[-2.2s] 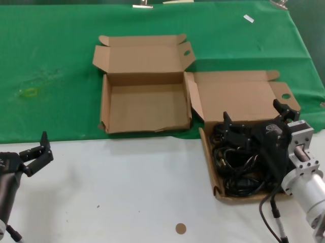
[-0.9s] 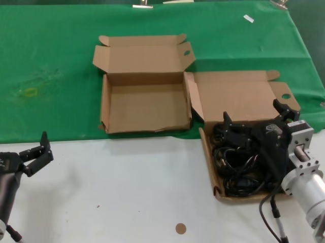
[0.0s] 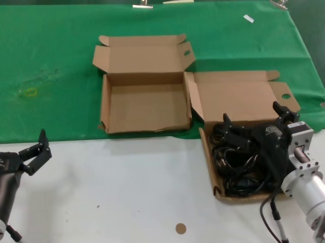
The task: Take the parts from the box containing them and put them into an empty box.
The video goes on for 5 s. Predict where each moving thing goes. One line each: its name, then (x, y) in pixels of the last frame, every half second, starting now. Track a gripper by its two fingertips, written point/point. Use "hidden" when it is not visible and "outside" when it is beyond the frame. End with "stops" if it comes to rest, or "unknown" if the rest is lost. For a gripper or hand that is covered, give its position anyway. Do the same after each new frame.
black bundled power cord: (252, 159) (252, 159) (252, 159) (252, 159) (252, 159) (252, 159) (254, 156) (257, 151) (251, 134) (225, 106) (182, 91)
robot's left gripper: outside/(45, 131) outside/(38, 128) (9, 127)/(30, 126) (17, 126)/(22, 126) stops
robot's right gripper: (227, 117)/(275, 105) (229, 121)/(276, 104) (225, 137)/(260, 102) (251, 161)/(264, 114) (264, 169)/(266, 122) (261, 169)/(261, 128) (259, 163)/(260, 137) (261, 159)/(261, 148) (261, 141)/(262, 133) (232, 113)/(233, 106) (188, 98)/(189, 91)

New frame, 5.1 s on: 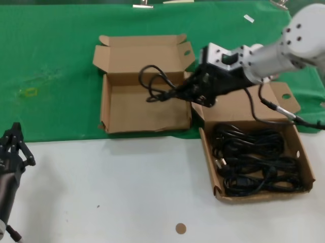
black bundled power cord: (174, 88) (148, 80) (148, 80) (148, 88) (147, 98) stops
robot's left gripper: (18, 126)/(21, 126) (18, 126)/(21, 126) (18, 126)/(21, 126) (18, 126)/(21, 126) (18, 126)/(21, 126) (14, 126)/(24, 126) (7, 128)/(31, 126) outside/(41, 129) outside/(45, 131) stops
robot's right gripper: (181, 95)/(181, 88) (156, 87)/(156, 80) (154, 87)/(154, 80) (155, 86)/(156, 75) (155, 92)/(158, 69) (145, 103)/(154, 67) (141, 108)/(162, 69) (154, 108)/(186, 76) (182, 109)/(222, 86) (220, 114)/(267, 100) (227, 115)/(275, 103)

